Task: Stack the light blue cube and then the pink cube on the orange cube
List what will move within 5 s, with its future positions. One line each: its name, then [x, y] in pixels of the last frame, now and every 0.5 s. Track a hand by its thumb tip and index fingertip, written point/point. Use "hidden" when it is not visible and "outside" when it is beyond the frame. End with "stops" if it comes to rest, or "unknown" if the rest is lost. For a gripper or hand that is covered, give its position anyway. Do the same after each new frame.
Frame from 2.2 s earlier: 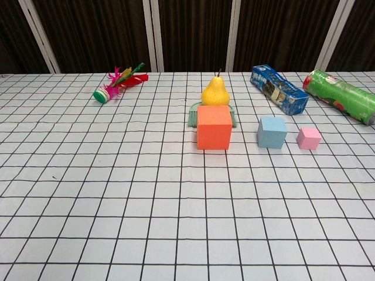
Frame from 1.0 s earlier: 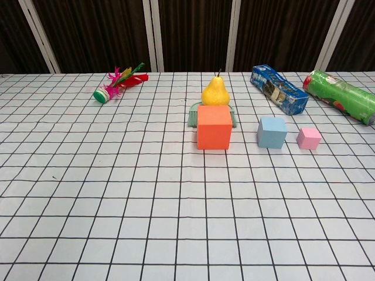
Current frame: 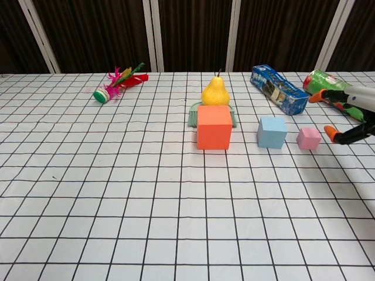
light blue cube: [272, 132] [272, 132] [272, 132] [272, 132] [272, 132] [272, 132] [272, 132] [272, 133] [272, 126] [270, 109] [260, 98]
robot hand with orange fingertips: [325, 127]/[309, 101] [309, 131]/[296, 98] [296, 137]/[284, 97] [285, 142]/[274, 98] [274, 142]/[271, 102] [273, 136]/[269, 104] [273, 139]/[270, 112] [273, 138]/[272, 117] [273, 131]/[272, 113] [272, 113]/[269, 95] [262, 100]/[259, 83]

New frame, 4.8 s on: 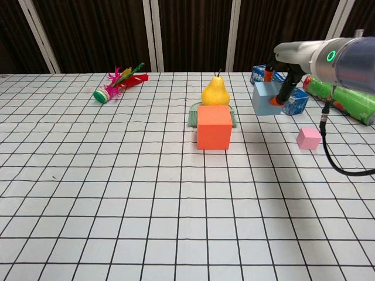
light blue cube: [268, 98] [248, 97] [249, 92] [231, 95] [224, 100] [214, 97] [212, 103] [210, 105] [209, 105] [212, 104] [212, 103]
robot hand with orange fingertips: [270, 102]/[267, 83] [251, 98]/[247, 83] [250, 93]/[249, 77] [234, 97]/[232, 79] [225, 101]/[225, 84] [215, 99]/[214, 83] [213, 104]/[213, 88] [210, 107]/[209, 91] [208, 107]/[208, 91] [212, 107]/[210, 90] [214, 107]/[209, 88]

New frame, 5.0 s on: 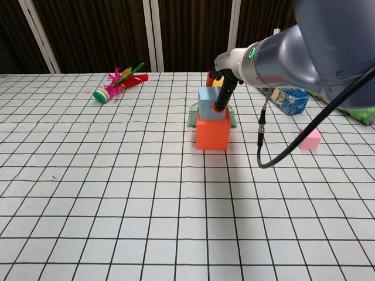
robot hand with orange fingertips: [214, 107]/[209, 88] [218, 104]/[211, 79] [240, 101]/[230, 71] [280, 111]/[265, 74] [298, 129]/[282, 92] [302, 138]/[290, 114] [305, 145]/[296, 127] [302, 141]/[295, 124] [303, 143]/[296, 127] [303, 144]/[298, 130] [302, 144]/[299, 132]

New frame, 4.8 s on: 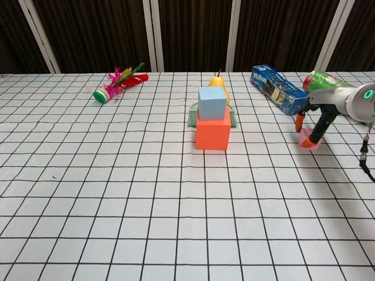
pink cube: [310, 139] [310, 139] [310, 138] [310, 137] [308, 123] [302, 87] [283, 69] [258, 72] [241, 73] [225, 77] [212, 83]
robot hand with orange fingertips: [301, 145]/[298, 132] [304, 143]/[301, 132] [307, 141]/[304, 130] [308, 137]/[305, 128] [306, 123]/[303, 114] [300, 86]/[296, 77] [280, 68]/[277, 59] [254, 71]/[253, 61] [238, 72]/[236, 63] [223, 77]/[221, 67] [209, 83]/[207, 73]

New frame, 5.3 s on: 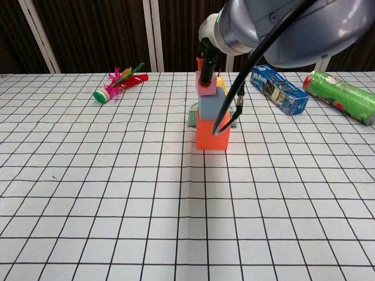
pink cube: [206, 83] [209, 82] [214, 79] [218, 78] [219, 80] [216, 82] [214, 82] stops
robot hand with orange fingertips: [203, 83]/[201, 73] [206, 82]/[203, 71] [212, 79]/[209, 69] [216, 78]/[213, 68] [216, 80]/[213, 70] [214, 82]/[211, 71] [211, 82]/[208, 71] [210, 84]/[207, 73] [209, 86]/[206, 75] [210, 87]/[206, 73] [211, 87]/[205, 70]

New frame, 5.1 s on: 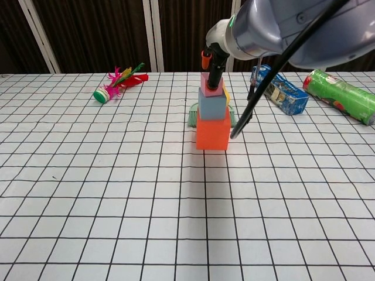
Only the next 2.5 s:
robot hand with orange fingertips: [211, 87]/[205, 69] [214, 98]/[205, 66] [240, 85]/[229, 46] [334, 76]/[317, 30] [374, 82]/[372, 33] outside

